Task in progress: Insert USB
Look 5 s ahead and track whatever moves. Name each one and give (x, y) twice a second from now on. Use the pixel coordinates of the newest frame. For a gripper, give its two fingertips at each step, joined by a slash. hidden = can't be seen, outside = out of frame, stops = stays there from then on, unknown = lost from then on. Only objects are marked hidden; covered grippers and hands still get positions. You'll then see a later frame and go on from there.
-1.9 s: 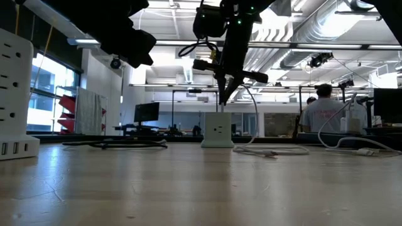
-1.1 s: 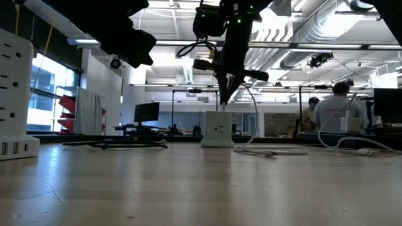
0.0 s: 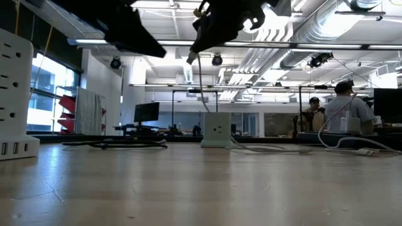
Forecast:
white USB cable: (237, 133) (229, 132) (226, 132) (223, 131) (208, 128) (193, 125) stops
robot's left gripper: (165, 55)/(165, 54) (183, 67)/(184, 64) (188, 67)/(189, 66) (188, 63)/(188, 63) (173, 55)/(173, 55) (167, 53)/(167, 53) (179, 54)/(179, 54) (176, 50)/(176, 50) (178, 53)/(178, 53) stops
robot's right gripper: (194, 51)/(194, 51) (184, 45)/(184, 45) (187, 49)/(187, 49) (188, 50)/(188, 50) (189, 57)/(192, 62) (172, 34)/(176, 53) (174, 35)/(177, 50) (199, 63)/(200, 70) (200, 30)/(202, 29) (191, 34)/(194, 46) (178, 37)/(181, 50)

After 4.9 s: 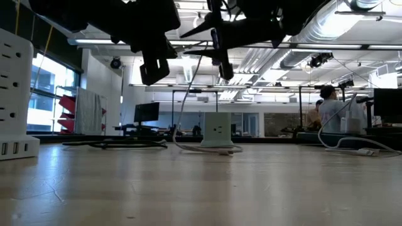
white USB cable: (192, 126) (192, 126) (192, 126) (192, 126) (192, 126) (192, 126) (192, 126) (192, 126) (193, 127) (203, 127) (218, 129)
robot's left gripper: (177, 55)/(177, 55) (176, 55)/(176, 55) (175, 55)/(175, 55) (174, 54)/(174, 54) (173, 54)/(173, 54) (176, 53)/(176, 53) (175, 53)/(175, 53) (174, 53)/(174, 53) (173, 53)/(173, 53) (169, 46)/(169, 46) (169, 48)/(169, 49)
robot's right gripper: (180, 39)/(183, 52) (177, 37)/(180, 50) (174, 41)/(176, 52) (176, 50)/(176, 50) (175, 46)/(176, 50) (174, 40)/(176, 51) (176, 48)/(176, 49) (176, 46)/(177, 49) (176, 46)/(177, 49) (182, 45)/(182, 47) (215, 49)/(215, 50)

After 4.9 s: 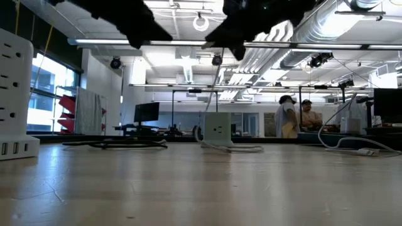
white USB cable: (214, 128) (236, 133) (239, 136) (235, 136) (233, 136) stops
robot's left gripper: (172, 37)/(172, 37) (140, 84)/(140, 84) (131, 88)/(131, 88) (125, 96)/(125, 96) (127, 95)/(127, 95) (127, 95)/(127, 95) (127, 95)/(127, 95) (127, 95)/(127, 95) (127, 95)/(127, 95) (126, 95)/(126, 95) (121, 96)/(122, 97)
robot's right gripper: (206, 43)/(206, 44) (223, 72)/(223, 72) (217, 104)/(217, 104) (222, 106)/(222, 106) (221, 107)/(220, 107) (222, 111)/(222, 111) (219, 113)/(219, 113) (212, 108)/(212, 109) (212, 92)/(210, 95) (216, 47)/(215, 51) (235, 39)/(234, 47)

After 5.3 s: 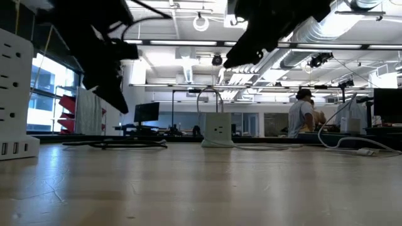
black USB cable: (117, 144) (117, 144) (117, 144) (152, 128) (180, 144) (187, 151) (187, 151) (187, 151) (207, 153) (233, 154) (240, 158)
robot's left gripper: (126, 110)/(126, 112) (108, 129)/(105, 129) (101, 153)/(99, 153) (165, 92)/(165, 92) (184, 18)/(184, 18) (175, 59)/(175, 59) (142, 34)/(142, 34) (123, 28)/(123, 28) (129, 32)/(129, 32) (128, 50)/(128, 50) (117, 76)/(116, 76)
robot's right gripper: (227, 59)/(224, 67) (235, 67)/(227, 74) (240, 66)/(232, 73) (230, 61)/(227, 68) (199, 16)/(204, 27) (219, 32)/(211, 43) (216, 103)/(194, 88) (187, 157)/(170, 145) (182, 153)/(182, 153) (182, 118)/(182, 118) (190, 129)/(190, 129)

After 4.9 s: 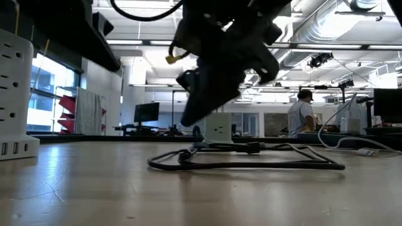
black USB cable: (240, 158) (240, 158) (251, 162) (261, 169) (249, 169) (245, 170) (245, 172) (242, 177) (219, 172) (196, 166) (174, 164)
robot's left gripper: (117, 68)/(117, 68) (116, 90)/(116, 90) (120, 89)/(120, 89) (126, 85)/(125, 85) (138, 100)/(130, 101) (154, 108)/(150, 112) (153, 110)/(153, 110) (131, 85)/(131, 85) (98, 65)/(98, 65) (88, 57)/(88, 57) (90, 54)/(90, 54)
robot's right gripper: (185, 124)/(185, 124) (200, 154)/(186, 147) (186, 171)/(179, 167) (175, 124)/(175, 124) (169, 119)/(169, 119) (167, 115)/(167, 115) (167, 114)/(167, 114) (130, 76)/(130, 80) (100, 41)/(104, 47) (95, 43)/(100, 49) (91, 52)/(95, 56)

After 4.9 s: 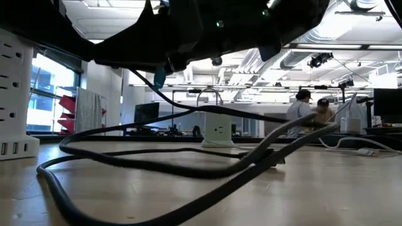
black USB cable: (178, 162) (159, 170) (173, 163) (180, 171) (153, 157) (124, 142) (124, 151) (124, 157) (124, 152) (124, 147) (123, 142)
robot's left gripper: (90, 54)/(90, 54) (85, 58)/(84, 57) (56, 15)/(55, 14) outside outside outside outside outside outside outside outside
robot's right gripper: (91, 53)/(96, 57) (94, 60)/(94, 61) (102, 64)/(102, 64) (95, 96)/(95, 96) (61, 146)/(61, 146) (63, 150)/(63, 150) (61, 150)/(61, 150) (60, 149)/(60, 149) (57, 147)/(57, 147) (57, 152)/(57, 152) (52, 151)/(52, 151)

